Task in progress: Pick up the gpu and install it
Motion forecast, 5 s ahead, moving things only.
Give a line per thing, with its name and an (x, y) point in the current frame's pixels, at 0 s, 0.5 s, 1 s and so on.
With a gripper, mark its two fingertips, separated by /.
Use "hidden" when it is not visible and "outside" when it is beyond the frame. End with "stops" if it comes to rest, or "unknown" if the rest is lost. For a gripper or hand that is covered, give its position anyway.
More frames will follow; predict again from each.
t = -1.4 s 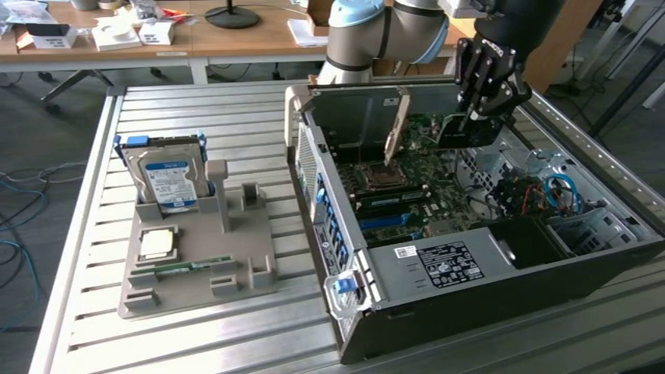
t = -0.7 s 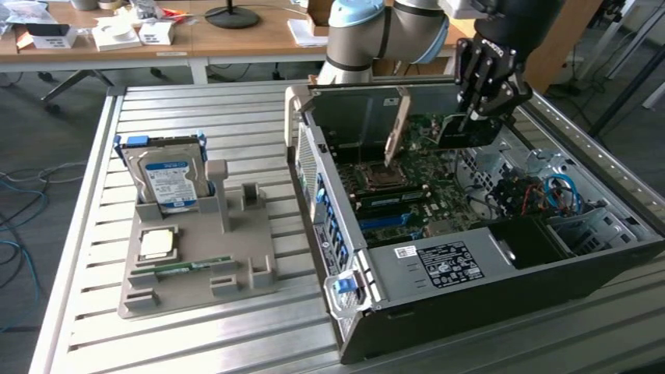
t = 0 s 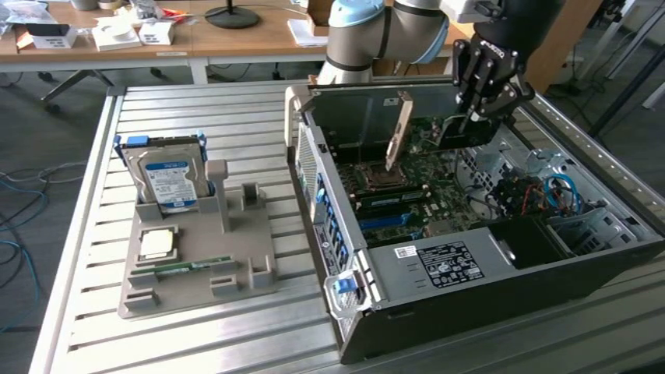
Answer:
graphics card: (444, 133) (441, 137) (438, 140) (434, 143) (431, 146) (428, 149) (425, 153) (423, 156) (421, 158) (419, 161) (417, 164)
gripper: (461, 120)/(467, 128) (458, 124)/(465, 131) (455, 128)/(461, 135) (451, 131)/(457, 139) (450, 133)/(456, 141) (446, 137)/(452, 145) (443, 141)/(448, 148) (441, 144)/(446, 151) (439, 146)/(444, 154) (437, 150)/(442, 157) (435, 153)/(440, 160)

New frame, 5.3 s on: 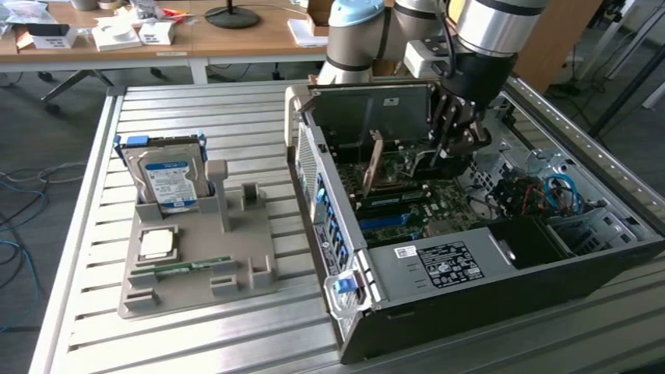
graphics card: (416, 166) (414, 169) (413, 173) (411, 176) (409, 178) (408, 180) (407, 182) (407, 184) stops
gripper: (434, 155)/(439, 162) (432, 158)/(437, 166) (431, 161)/(435, 168) (429, 164)/(433, 172) (427, 166)/(432, 174) (426, 168)/(430, 176) (424, 170)/(428, 178) (424, 171)/(428, 179) (425, 174)/(429, 181) stops

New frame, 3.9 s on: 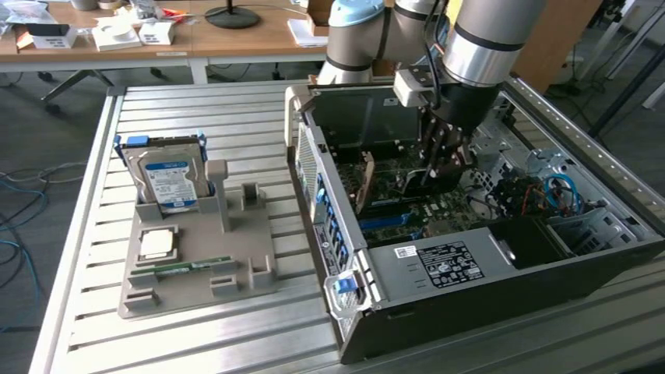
graphics card: (407, 185) (406, 186) (405, 188) (404, 189) (403, 191) (403, 191) (401, 193) (399, 194) (397, 196) stops
gripper: (425, 173)/(429, 181) (426, 175)/(430, 183) (423, 176)/(427, 184) (421, 177)/(425, 185) (420, 180)/(424, 188) (419, 180)/(423, 188) (417, 181)/(421, 189) (415, 184)/(419, 192) (414, 185)/(418, 193) (413, 186)/(417, 194) (410, 189)/(414, 197)

